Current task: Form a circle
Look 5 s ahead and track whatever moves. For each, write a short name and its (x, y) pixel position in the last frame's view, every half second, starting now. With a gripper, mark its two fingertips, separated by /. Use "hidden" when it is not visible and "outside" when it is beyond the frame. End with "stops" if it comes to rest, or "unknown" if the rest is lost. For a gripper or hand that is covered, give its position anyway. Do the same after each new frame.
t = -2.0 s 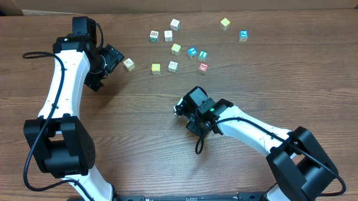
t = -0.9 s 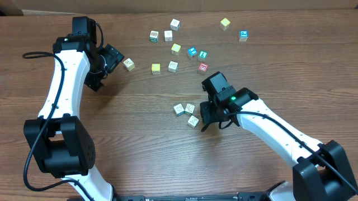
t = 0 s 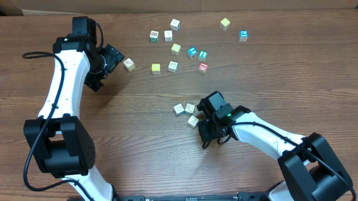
robot's right gripper: (204, 133)/(204, 133) (202, 128)/(202, 128) (203, 124)/(203, 124) (204, 126)/(204, 126) (202, 124)/(202, 124) (201, 122)/(201, 122) (204, 132)/(204, 132) (196, 129)/(196, 129) (192, 135)/(192, 135) (192, 130)/(192, 130) (192, 129)/(192, 129)

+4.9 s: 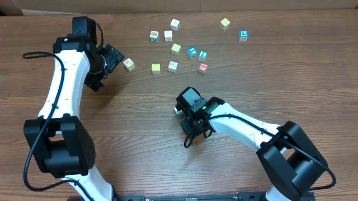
robot's right gripper: (192, 129)/(192, 129) (177, 110)/(177, 110) (179, 113)/(179, 113) (183, 120)/(183, 120) (184, 120)/(184, 120) (186, 118)/(186, 118) (187, 119)/(187, 119) (187, 119)/(187, 119) (185, 117)/(185, 117) (171, 97)/(171, 97) (215, 74)/(217, 74)

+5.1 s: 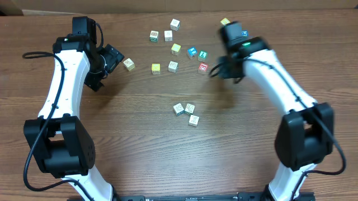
robot's left gripper: (102, 84)/(119, 62) (102, 80)/(118, 59) (135, 77)/(162, 73) (142, 72)/(168, 71) (164, 83)/(164, 83) (172, 93)/(172, 93) (180, 93)/(180, 93) (182, 98)/(182, 98) (182, 100)/(182, 100) stops
robot's right gripper: (229, 72)/(235, 72) (263, 67)/(290, 74) (267, 67)/(293, 75) stops

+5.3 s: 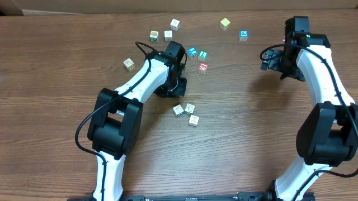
robot's left gripper: (177, 96)/(177, 96) (172, 105)/(172, 105) (171, 106)/(171, 106) (170, 107)/(171, 107) (172, 104)/(172, 104) (171, 106)/(171, 106) (172, 105)/(173, 105) (172, 107)/(172, 107) stops

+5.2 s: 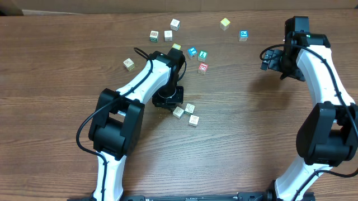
robot's left gripper: (172, 109)/(172, 109) (174, 110)/(175, 110) (171, 104)/(171, 104) (168, 93)/(168, 93) (156, 87)/(156, 87) (130, 87)/(130, 87) (110, 87)/(110, 87) (93, 90)/(95, 89) (84, 94)/(106, 80) (84, 91)/(106, 77) (84, 91)/(106, 77)
robot's right gripper: (267, 67)/(293, 75) (267, 67)/(293, 75) (267, 67)/(293, 75) (267, 67)/(293, 75) (267, 67)/(293, 75) (247, 75)/(250, 78) (216, 98)/(222, 100) (218, 90)/(233, 94) (197, 116)/(215, 119) (195, 119)/(212, 119) (195, 117)/(212, 118)

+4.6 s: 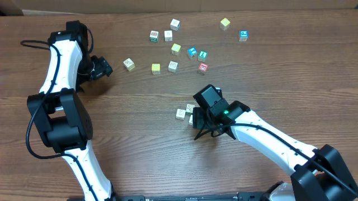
robot's right gripper: (196, 119)/(213, 119) (193, 117)/(210, 117) (195, 118)/(208, 118) (195, 119)/(211, 119) (203, 121)/(204, 121) (200, 135)/(200, 135) (199, 135)/(199, 135) (201, 132)/(201, 132) (200, 129)/(200, 129) (197, 131)/(197, 131) (197, 127)/(197, 127)

